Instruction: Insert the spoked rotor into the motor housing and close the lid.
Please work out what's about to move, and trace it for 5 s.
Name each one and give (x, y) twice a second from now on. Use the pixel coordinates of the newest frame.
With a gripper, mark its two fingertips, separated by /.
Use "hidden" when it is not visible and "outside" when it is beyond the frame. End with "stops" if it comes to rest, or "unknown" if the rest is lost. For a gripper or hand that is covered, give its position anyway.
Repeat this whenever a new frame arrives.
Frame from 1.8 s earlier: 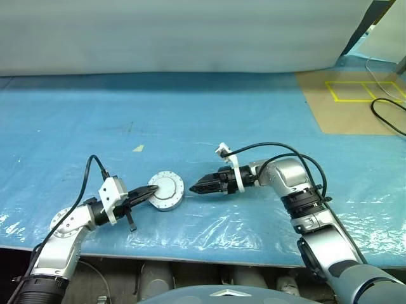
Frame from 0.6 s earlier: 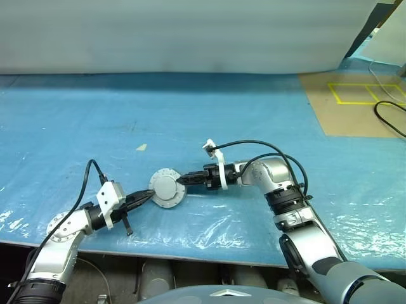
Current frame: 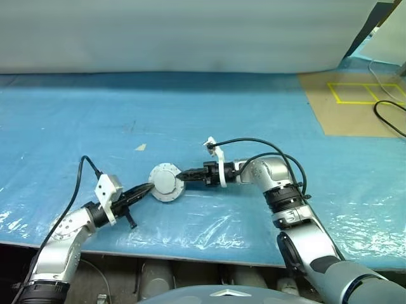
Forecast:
round gray motor housing with lid: (167, 183) (171, 181) (170, 154) (169, 144) (168, 143) (168, 144) (171, 144) (169, 142) (137, 124) (111, 135) (104, 140)
left gripper: (154, 184)/(154, 186) (148, 147)/(150, 149) (139, 146)/(138, 151) (144, 142)/(141, 149) (158, 135)/(154, 145) (171, 130)/(166, 143) (174, 131)/(170, 143) (172, 129)/(167, 141) (136, 111)/(135, 124) (112, 122)/(113, 131) (83, 137)/(93, 138)
right gripper: (176, 176)/(181, 179) (181, 175)/(185, 181) (183, 149)/(187, 157) (183, 139)/(187, 147) (182, 138)/(186, 147) (182, 138)/(186, 146) (184, 138)/(188, 146) (183, 133)/(187, 143) (181, 130)/(185, 141) stops

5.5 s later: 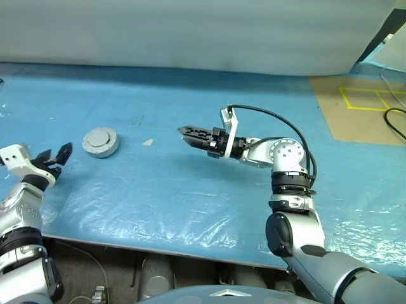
left gripper: (51, 149)/(71, 143) (149, 133)/(162, 144) (174, 141)/(185, 157) (172, 144)/(184, 159) (170, 140)/(182, 155) (170, 137)/(182, 152) (170, 138)/(182, 152) (171, 141)/(183, 156) stops
right gripper: (177, 129)/(181, 138) (215, 146)/(223, 141) (213, 149)/(224, 139) (208, 149)/(218, 138) (205, 147)/(215, 137) (205, 147)/(216, 137) (206, 149)/(216, 139) stops

